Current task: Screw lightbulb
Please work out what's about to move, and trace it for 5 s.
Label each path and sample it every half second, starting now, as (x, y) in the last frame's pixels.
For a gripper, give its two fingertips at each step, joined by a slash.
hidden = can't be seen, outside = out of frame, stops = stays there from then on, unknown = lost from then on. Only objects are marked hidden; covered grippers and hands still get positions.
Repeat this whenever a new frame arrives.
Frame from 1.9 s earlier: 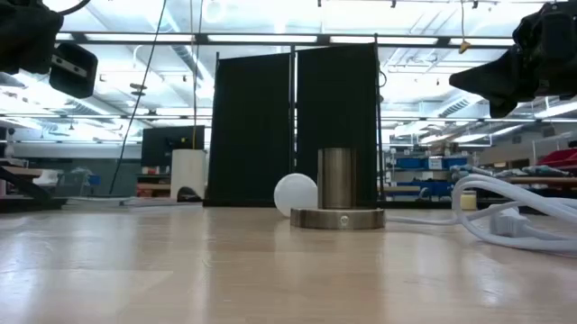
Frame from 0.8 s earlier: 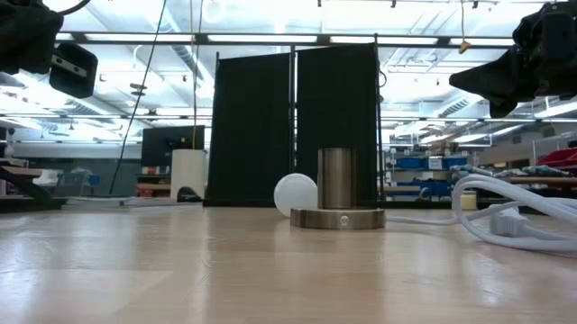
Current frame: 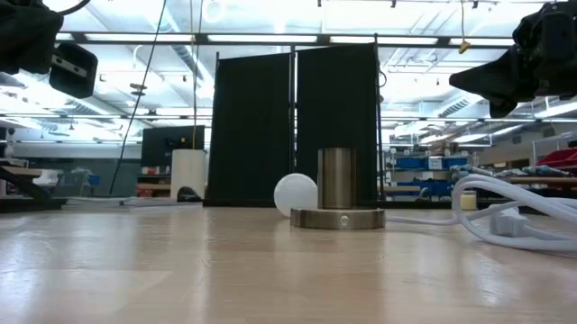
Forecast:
robot's left gripper: (57, 34)/(57, 34) (57, 32)/(57, 32) (80, 28)/(80, 28) (95, 32)/(95, 32) (127, 72)/(120, 65) (128, 58)/(118, 47) (142, 83)/(135, 73) (151, 87)/(144, 78) (174, 67)/(170, 59) (186, 95)/(183, 88) (210, 118)/(211, 116)
robot's right gripper: (449, 80)/(448, 82) (449, 80)/(448, 82) (449, 80)/(448, 82) (449, 80)/(448, 82) (449, 80)/(448, 82) (449, 80)/(448, 81) (452, 49)/(451, 52) (442, 43)/(441, 47) (416, 52)/(416, 56) (408, 75)/(408, 78) (357, 74)/(359, 82)

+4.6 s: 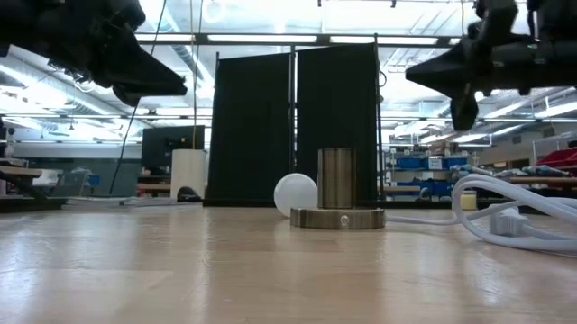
white light bulb: (298, 195) (298, 195) (298, 195) (298, 195) (279, 195) (259, 195) (259, 195) (267, 195) stops
brushed metal lamp base: (337, 193) (337, 193) (337, 193) (337, 193) (328, 192) (319, 192) stops
robot's left gripper: (188, 101)/(186, 94) (215, 126)/(215, 125) (244, 154)/(248, 152) (255, 179)/(262, 181) (252, 186)/(259, 187) (234, 187)/(246, 196) (240, 187)/(251, 202) (254, 184)/(263, 192) (257, 185)/(266, 191) (258, 187)/(268, 191) (263, 201)/(276, 207)
robot's right gripper: (403, 72)/(403, 75) (353, 85)/(355, 91) (369, 143)/(370, 146) (341, 187)/(345, 187) (303, 190)/(308, 191) (299, 192)/(304, 193) (307, 187)/(310, 189) (312, 161)/(315, 165) (310, 169)/(312, 171) (308, 177)/(307, 175) (303, 165)/(301, 164)

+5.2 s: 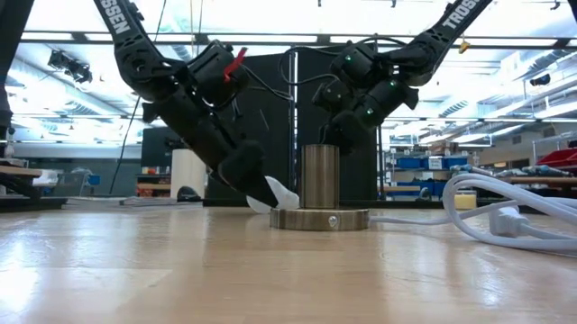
white light bulb: (270, 195) (270, 195) (270, 195) (269, 183) (267, 140) (259, 104) (272, 85) (285, 73) (288, 75) (300, 91) (294, 112)
brushed metal lamp base: (319, 192) (319, 192) (319, 192) (319, 192) (319, 192) (319, 192) (319, 192) (319, 192) (318, 192) (314, 192) (306, 192)
white power cord: (510, 216) (510, 216) (510, 216) (510, 216) (510, 216) (510, 216) (510, 216) (510, 216) (509, 216) (505, 216) (491, 219)
robot's left gripper: (263, 204)/(277, 210) (271, 204)/(285, 214) (275, 201)/(285, 209) (276, 191)/(284, 198) (273, 150)/(272, 148) (264, 126)/(251, 113) (284, 108)/(270, 92) (301, 94)/(290, 78) (321, 72)/(308, 50) (325, 106)/(315, 92) (312, 124)/(305, 122)
robot's right gripper: (304, 167)/(302, 166) (302, 194)/(301, 192) (303, 195)/(303, 195) (316, 144)/(314, 150) (329, 113)/(324, 120) (320, 109)/(324, 117) (304, 88)/(311, 98) (316, 83)/(322, 92) (345, 130)/(345, 140) (326, 171)/(333, 172) (304, 163)/(314, 164)

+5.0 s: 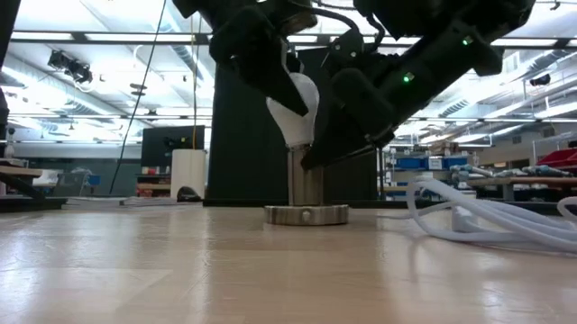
white light bulb: (294, 112) (291, 120) (286, 122) (285, 122) (285, 122) (285, 122) (285, 122) (287, 122) (292, 120) (296, 119) (322, 174)
robot's left gripper: (312, 124)/(305, 122) (308, 129)/(300, 127) (311, 127)/(303, 125) (322, 86)/(316, 77) (290, 39)/(281, 21) (240, 103)/(237, 97) (243, 139)/(245, 136) (257, 136)/(261, 134) (268, 137)/(269, 133) (279, 139)/(279, 136) (284, 141)/(286, 139)
robot's right gripper: (304, 163)/(314, 164) (323, 121)/(328, 127) (325, 120)/(331, 126) (328, 111)/(334, 118) (352, 103)/(355, 108) (320, 51)/(323, 62) (300, 43)/(306, 57) (288, 40)/(294, 56) (287, 39)/(293, 55) (295, 47)/(301, 63) (304, 53)/(306, 69)

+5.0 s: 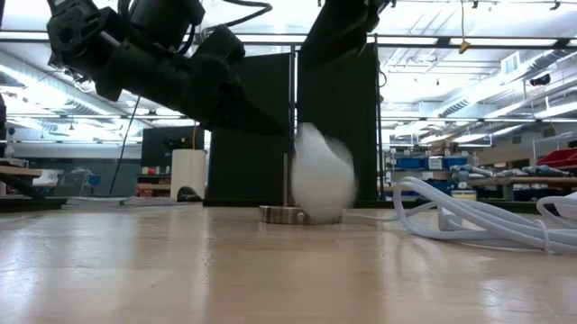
white light bulb: (322, 174) (532, 207) (535, 209) (544, 212) (456, 209) (305, 200) (303, 200) (309, 199) (307, 200) (303, 200) (302, 187)
robot's left gripper: (284, 141)/(286, 139) (252, 131)/(228, 119) (284, 79)/(239, 49) (287, 45)/outside (315, 31)/outside (273, 129)/(259, 109) (248, 170)/(242, 167) (238, 193)/(226, 196) (250, 198)/(243, 201) (283, 182)/(284, 190) (301, 169)/(302, 175)
robot's right gripper: (304, 53)/(306, 69) (354, 102)/(355, 112) outside/(408, 45) outside/(556, 35) outside/(553, 121) (455, 194)/(402, 179) (410, 194)/(375, 182) (359, 197)/(338, 192) (356, 218)/(338, 208) (345, 215)/(329, 208) (359, 227)/(345, 220)

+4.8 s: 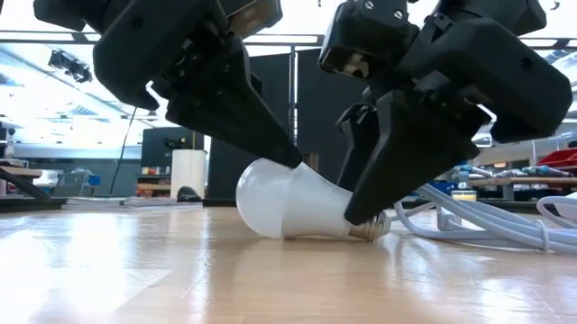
white light bulb: (303, 201) (300, 165) (306, 112) (324, 32) (328, 0) (321, 0) (314, 0) (303, 0) (330, 24) (357, 48) (416, 111)
robot's left gripper: (301, 169)/(302, 175) (302, 153)/(300, 156) (316, 2)/outside outside outside outside outside (333, 26)/(344, 22) (338, 52)/(344, 41) (351, 94)/(353, 90) (341, 120)/(342, 119)
robot's right gripper: (350, 219)/(334, 211) (361, 223)/(352, 220) (352, 97)/(345, 100) (381, 38)/(377, 44) outside (357, 0)/(353, 13) outside/(350, 8) (379, 8)/(374, 20) outside (440, 18)/(412, 26) (418, 15)/(412, 28)

